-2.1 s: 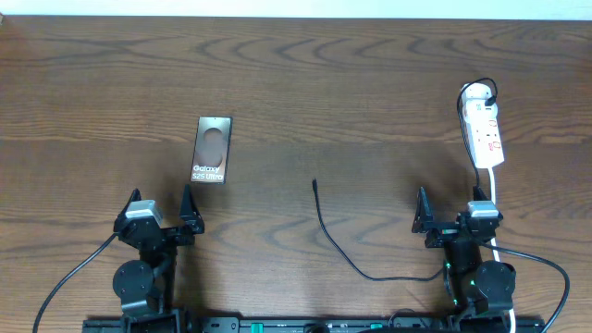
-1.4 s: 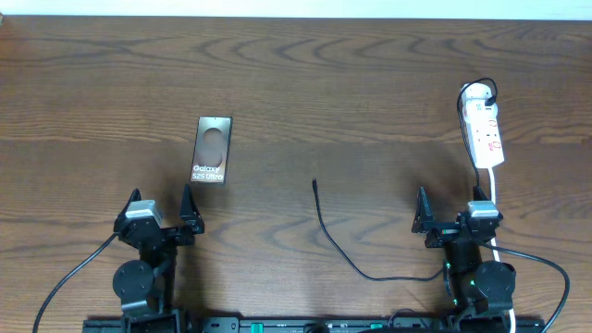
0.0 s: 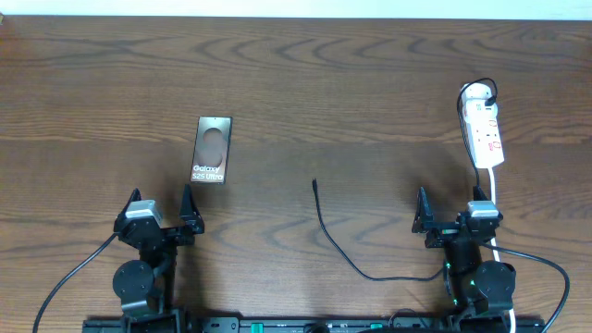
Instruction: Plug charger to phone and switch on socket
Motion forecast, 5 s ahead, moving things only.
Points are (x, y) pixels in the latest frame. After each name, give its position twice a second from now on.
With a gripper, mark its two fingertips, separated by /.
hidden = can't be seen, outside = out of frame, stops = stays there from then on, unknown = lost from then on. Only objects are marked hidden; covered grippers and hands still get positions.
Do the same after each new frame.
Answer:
robot's left gripper: (140, 193)/(187, 190) (140, 193)/(187, 190) (120, 179)/(173, 176) (102, 108)/(157, 100) (125, 112)/(172, 104) (128, 113)/(178, 105) (141, 110)/(188, 103) (170, 110)/(215, 112) (180, 113)/(223, 116) (190, 130)/(231, 131) (193, 144)/(232, 145)

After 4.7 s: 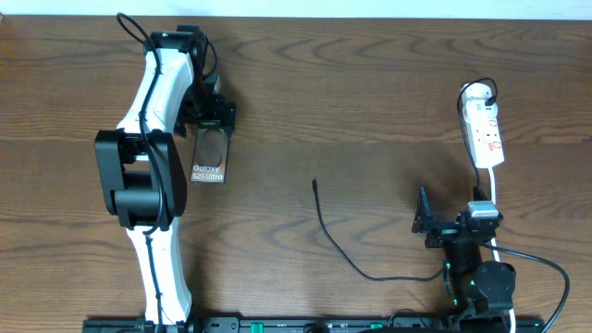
robot's left gripper: (191, 135)/(232, 136) (193, 143)/(232, 144) (193, 143)/(233, 144) (194, 152)/(233, 154) (194, 150)/(233, 152) (194, 147)/(233, 149) (194, 148)/(233, 150) stops

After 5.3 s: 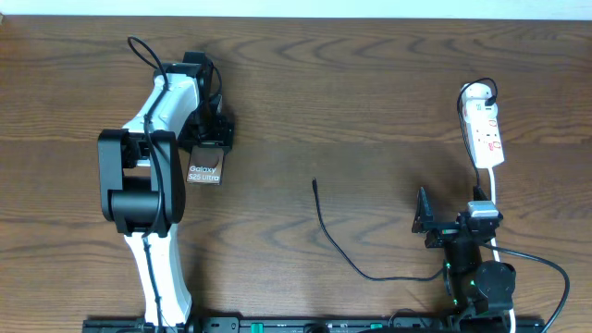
Galaxy S25 Ultra phone: (208, 151) (208, 151) (208, 151) (208, 151) (208, 151) (208, 151) (208, 151) (208, 151) (208, 151) (207, 143) (205, 129)
robot's left gripper: (196, 151)/(229, 153) (197, 151)/(229, 153) (198, 151)/(228, 153) (198, 151)/(228, 153) (199, 151)/(227, 153) (199, 151)/(227, 153) (199, 151)/(227, 153) (199, 151)/(227, 153) (199, 151)/(227, 153) (199, 150)/(228, 152) (191, 121)/(222, 123)

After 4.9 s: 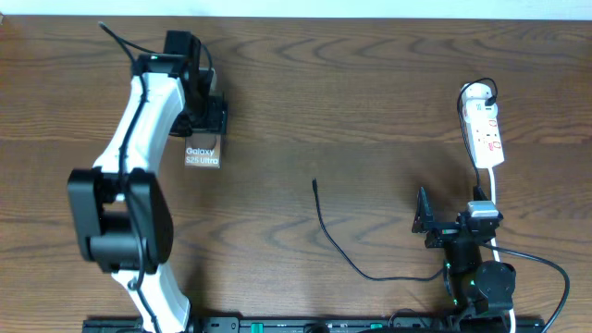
Galaxy S25 Ultra phone: (204, 132) (206, 117) (207, 102) (210, 88) (211, 83) (210, 82) (210, 83) (209, 86) (208, 89) (207, 100) (227, 114)
robot's left gripper: (193, 126)/(224, 128) (203, 122)/(233, 117) (209, 108)/(219, 84) (213, 103)/(208, 66) (214, 99)/(207, 62) (213, 99)/(206, 61) (213, 99)/(206, 61) (213, 99)/(206, 61) (213, 101)/(207, 63) (206, 117)/(207, 80) (219, 131)/(226, 97)
robot's right gripper: (422, 189)/(472, 187) (422, 189)/(472, 187) (422, 189)/(472, 187) (422, 189)/(472, 187) (422, 189)/(472, 187) (423, 189)/(473, 188) (424, 189)/(475, 188) (421, 189)/(470, 188) (411, 146)/(460, 141) (347, 81)/(367, 74) (308, 91)/(320, 100)

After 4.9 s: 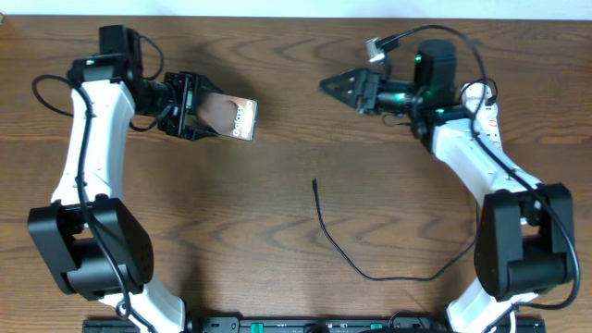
Galaxy S25 Ultra phone: (223, 114) (244, 116) (257, 115) (265, 114) (264, 113) (263, 111) (262, 110) (262, 109) (285, 96) (315, 69) (290, 40)
robot's left gripper: (216, 129)/(223, 95) (238, 130)/(246, 96) (251, 133)/(257, 99) (260, 130)/(265, 95) (261, 130)/(265, 95) (260, 130)/(264, 95) (263, 116)/(263, 113) (263, 130)/(269, 87) (246, 112)/(250, 67) (235, 66)/(243, 32) (237, 28)/(246, 0)
robot's right gripper: (317, 86)/(329, 95) (273, 104)/(291, 113) (267, 102)/(287, 114) (269, 100)/(287, 115) (261, 100)/(275, 112) (266, 106)/(268, 109) (275, 98)/(275, 98) (267, 107)/(268, 108) (301, 88)/(302, 89) (338, 63)/(338, 63) (320, 30)/(320, 30)

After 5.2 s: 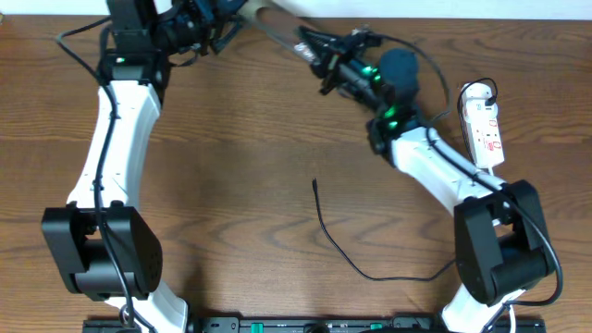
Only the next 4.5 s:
Galaxy S25 Ultra phone: (279, 28) (274, 28) (268, 29) (265, 29) stops
robot's left gripper: (247, 17)/outside (243, 12)/outside (248, 10)/outside (249, 1)/outside outside outside (247, 3)/outside (247, 2)/outside outside outside
robot's right gripper: (296, 34)/(296, 34) (291, 31)/(291, 32) (278, 36)/(278, 37) (279, 36)/(279, 37) (280, 34)/(280, 35) (280, 35)/(279, 36) (278, 38)/(278, 39) stops

